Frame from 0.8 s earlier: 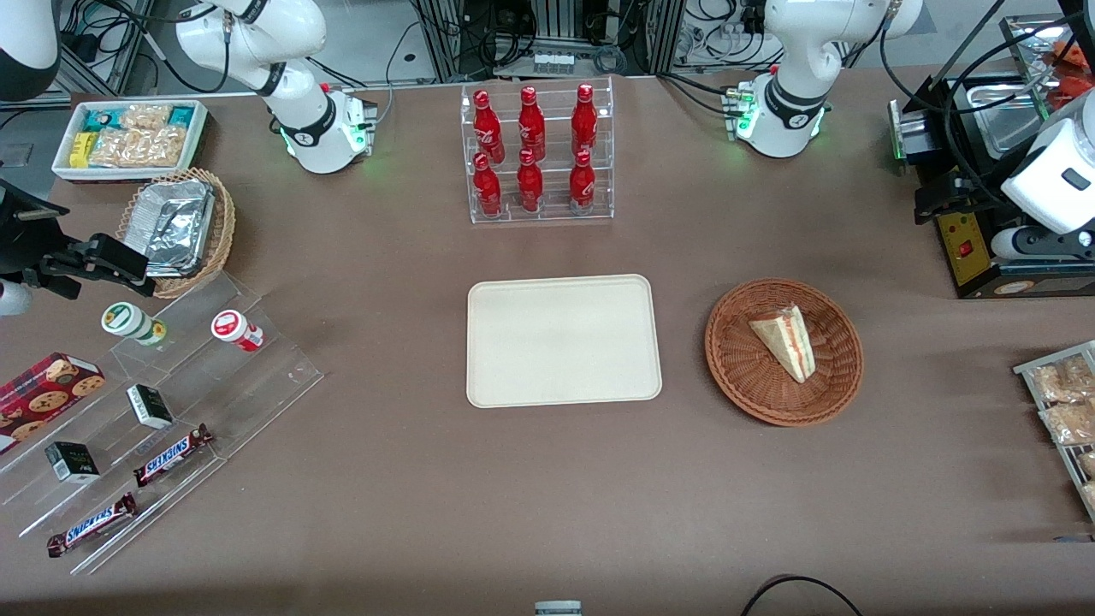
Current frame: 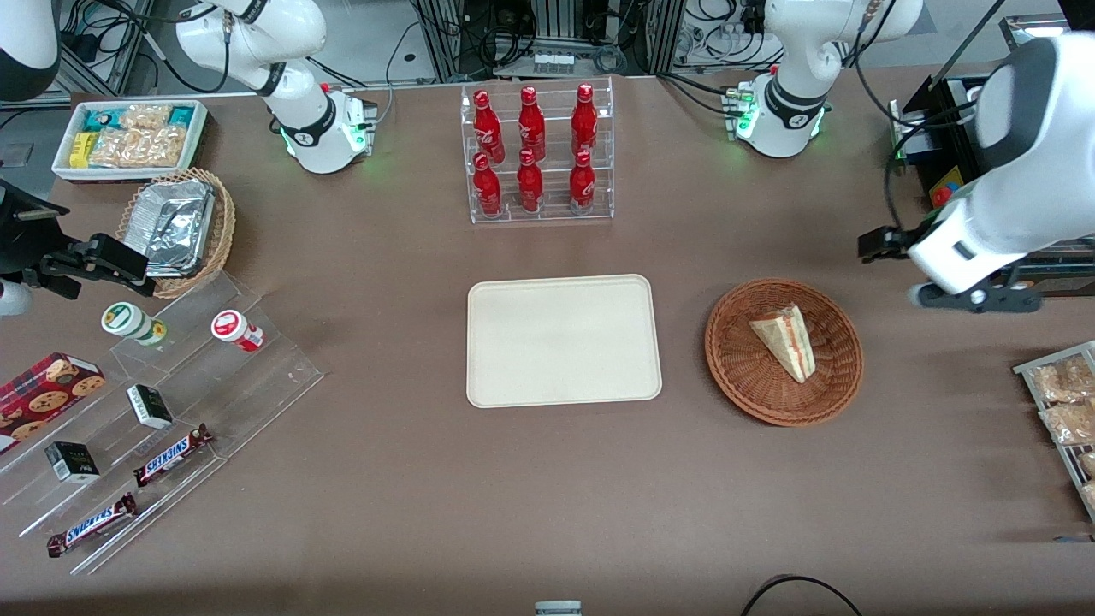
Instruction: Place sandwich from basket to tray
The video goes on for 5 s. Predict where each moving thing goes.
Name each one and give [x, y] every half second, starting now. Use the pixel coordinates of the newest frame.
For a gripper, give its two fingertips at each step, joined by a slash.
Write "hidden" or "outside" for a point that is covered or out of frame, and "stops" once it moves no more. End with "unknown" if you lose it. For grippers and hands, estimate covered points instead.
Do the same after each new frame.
wrapped triangular sandwich: [785, 341] [785, 341] [785, 341] [785, 341] [785, 341] [785, 341] [787, 341] [788, 330] [702, 331] [623, 333] [583, 339]
gripper: [869, 256]/[935, 258] [823, 291]/[879, 293] [793, 306]/[842, 291] [784, 322]/[822, 294] [774, 334]/[810, 304] [770, 336]/[803, 308] [780, 329]/[792, 319] [786, 311]/[792, 307] [708, 301]/[714, 298] [619, 304]/[626, 302] [576, 314]/[582, 312]

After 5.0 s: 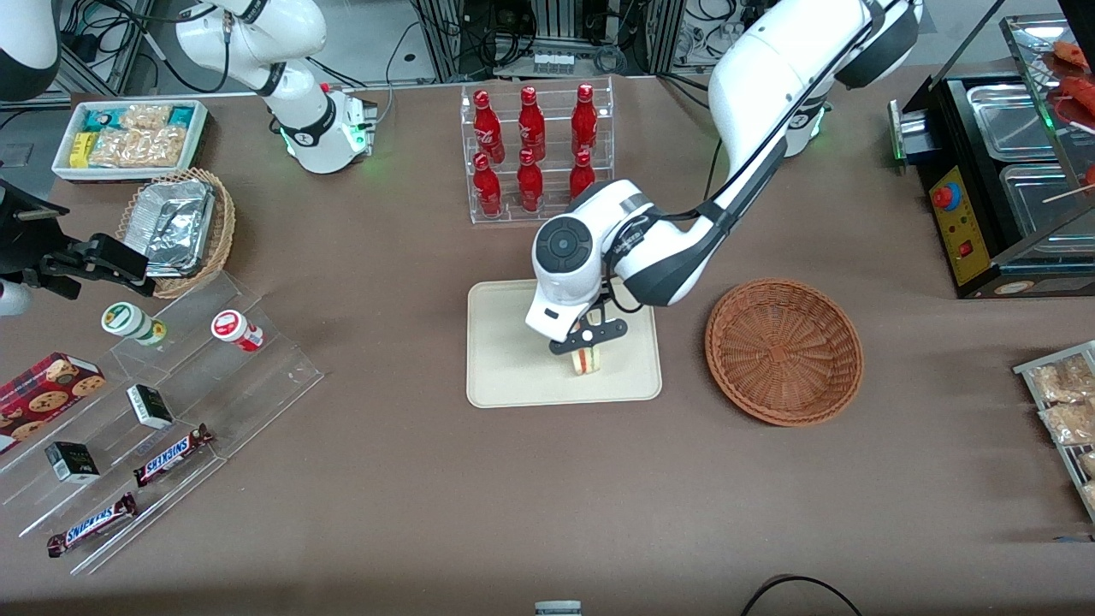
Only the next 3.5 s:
gripper: [576, 314]/[582, 312] [570, 320]/[576, 318] [556, 326]/[586, 317] [553, 323]/[600, 308] [608, 311]/[658, 289] [677, 309]/[733, 292] [762, 265]/[825, 257] [874, 200]/[945, 205]

